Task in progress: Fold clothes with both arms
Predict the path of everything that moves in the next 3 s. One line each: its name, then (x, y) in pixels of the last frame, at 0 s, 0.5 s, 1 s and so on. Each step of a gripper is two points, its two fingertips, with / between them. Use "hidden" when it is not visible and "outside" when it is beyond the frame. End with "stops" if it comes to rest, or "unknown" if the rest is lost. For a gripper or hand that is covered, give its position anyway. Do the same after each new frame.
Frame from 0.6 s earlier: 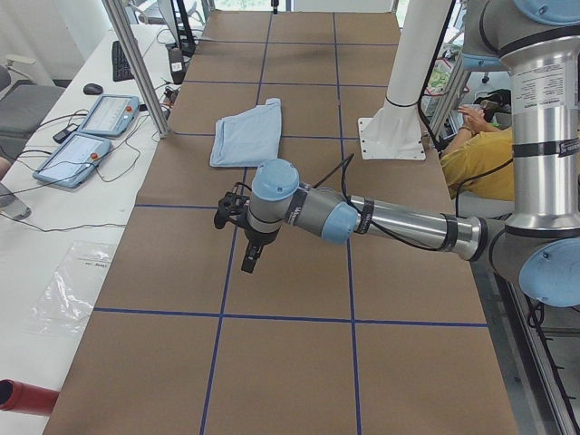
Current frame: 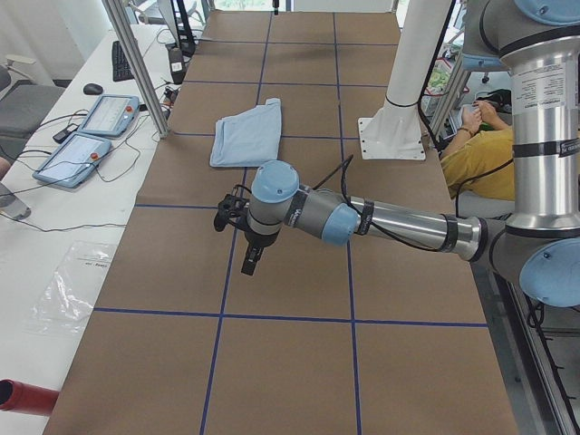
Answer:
robot's left gripper: (248, 270)/(259, 241) (247, 285)/(258, 255) (245, 285)/(257, 256) (243, 271)/(256, 243) stops

